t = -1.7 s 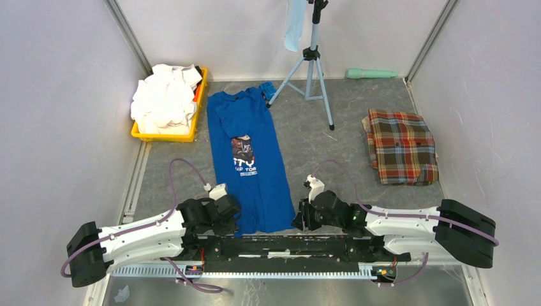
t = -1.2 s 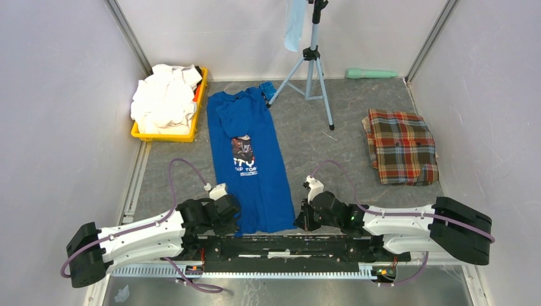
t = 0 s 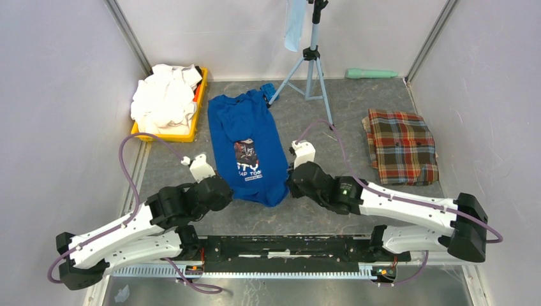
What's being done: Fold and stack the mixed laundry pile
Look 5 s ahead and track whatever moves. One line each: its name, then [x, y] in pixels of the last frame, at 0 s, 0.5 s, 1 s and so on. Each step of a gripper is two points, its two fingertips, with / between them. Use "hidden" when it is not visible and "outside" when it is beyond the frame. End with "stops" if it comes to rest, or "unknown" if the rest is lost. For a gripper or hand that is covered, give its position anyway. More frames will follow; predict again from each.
robot's left gripper: [233, 191]/[233, 191] [218, 164]/[218, 164] [218, 155]/[218, 155] [217, 155]/[217, 155] [220, 155]/[220, 155] [221, 152]/[221, 152] [213, 154]/[225, 147] [199, 140]/[219, 131] [189, 161]/[213, 157] stops
robot's right gripper: [288, 180]/[288, 180] [285, 148]/[285, 148] [274, 134]/[274, 134] [275, 138]/[275, 138] [274, 138]/[274, 138] [276, 137]/[276, 137] [271, 133]/[278, 132] [267, 141]/[272, 139] [247, 159]/[250, 157] [249, 148]/[253, 146] [245, 135]/[250, 133]

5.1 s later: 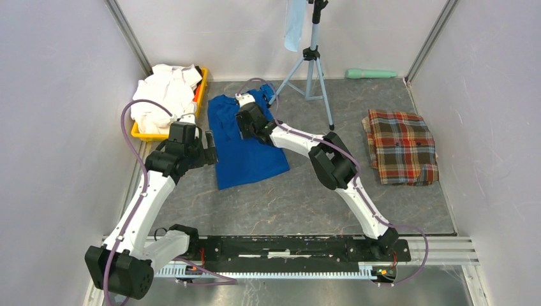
robot's left gripper: [191, 161]/[215, 156] [206, 164]/[226, 159] [229, 176]/[245, 173] [232, 182]/[246, 179] [230, 182]/[244, 180] [220, 183]/[240, 179] [210, 188]/[228, 181] [213, 193]/[226, 187] [216, 193]/[226, 188] [217, 192]/[223, 188] [223, 188]/[223, 188]
robot's right gripper: [243, 129]/[248, 127] [273, 127]/[280, 125] [283, 166]/[284, 166] [280, 163]/[280, 162] [295, 167]/[296, 167] [293, 174]/[299, 172] [284, 170]/[290, 168] stops

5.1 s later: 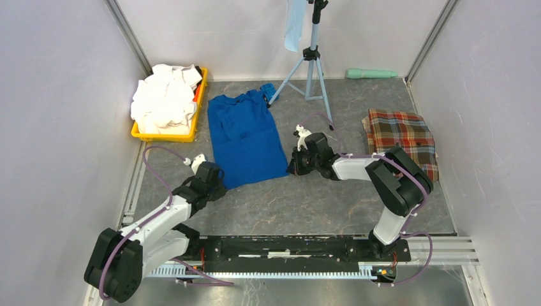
blue T-shirt: [247, 139] [256, 153] [264, 168] [266, 164] [264, 151] [262, 150] stops
robot's left gripper: [225, 189]/[225, 189] [234, 196]/[234, 196] [242, 213]/[242, 213] [240, 199]/[240, 199] [230, 164]/[230, 164] [225, 139]/[225, 139] [225, 128]/[225, 128] [230, 127]/[230, 127] [220, 118]/[234, 108] [237, 122]/[243, 120] [234, 131]/[239, 130]
robot's right gripper: [287, 170]/[287, 170] [297, 186]/[297, 186] [305, 204]/[305, 204] [307, 194]/[307, 194] [303, 152]/[303, 152] [296, 129]/[296, 129] [292, 118]/[292, 118] [291, 119]/[291, 119] [282, 109]/[290, 109] [278, 129]/[280, 129] [282, 140]/[283, 139]

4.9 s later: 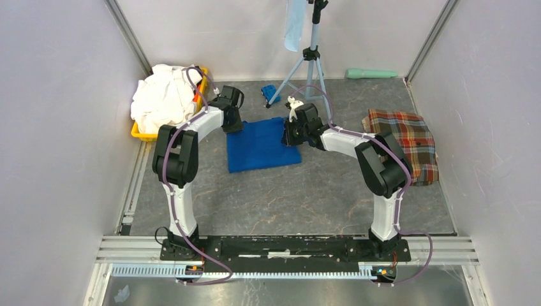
robot's left gripper: [235, 131]/[239, 130] [233, 130]/[238, 130] [233, 130]/[236, 129] [224, 124]/[241, 122] [234, 127]/[256, 128] [243, 155]/[264, 158] [253, 160]/[271, 164] [280, 172]/[296, 181] [285, 172]/[298, 179] [287, 176]/[287, 176] [293, 177]/[293, 177]
robot's right gripper: [282, 140]/[284, 140] [279, 126]/[280, 126] [282, 118]/[283, 118] [286, 119]/[288, 119] [299, 137]/[303, 137] [299, 158]/[302, 158] [302, 175]/[307, 174] [324, 160]/[332, 161] [328, 163]/[336, 165] [319, 161]/[329, 164] [301, 157]/[311, 164]

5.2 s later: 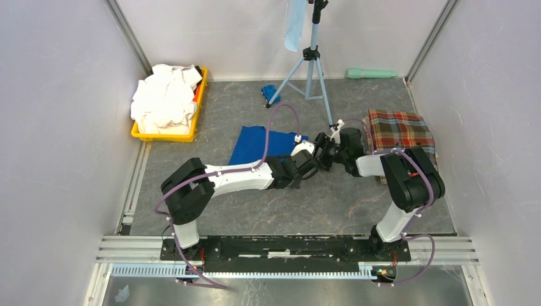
blue T-shirt: [265, 154] [268, 156] [268, 156] [278, 155] [313, 151] [333, 142] [354, 138] [372, 135] [381, 135] [390, 135] [391, 137]
robot's left gripper: [293, 179]/[293, 179] [295, 180]/[295, 180] [292, 181]/[292, 181] [287, 181]/[309, 189] [272, 179]/[294, 187] [268, 188]/[289, 197] [257, 188]/[280, 197] [246, 187]/[268, 198] [245, 187]/[268, 198] [245, 187]/[267, 198] [249, 190]/[271, 201]
robot's right gripper: [299, 155]/[308, 162] [295, 151]/[303, 160] [295, 151]/[300, 156] [304, 147]/[304, 147] [335, 135]/[335, 135] [354, 122]/[354, 122] [373, 114]/[373, 114] [393, 106]/[393, 106] [404, 107]/[404, 107] [420, 115]/[420, 115] [424, 122]/[424, 122]

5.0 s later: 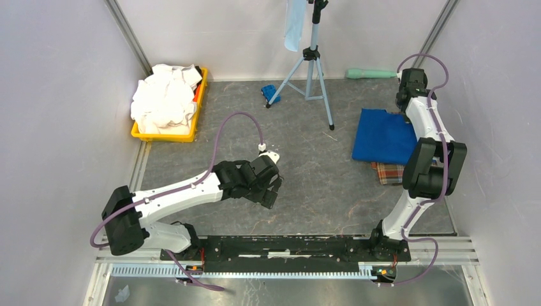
robot's right gripper: [424, 122]/[424, 122] [424, 121]/[424, 121] [426, 122]/[426, 122] [432, 114]/[432, 114] [427, 111]/[450, 101] [397, 116]/[423, 125] [402, 156]/[415, 176] [402, 149]/[410, 168] [402, 147]/[407, 164] [406, 154]/[407, 157] [418, 146]/[418, 146]

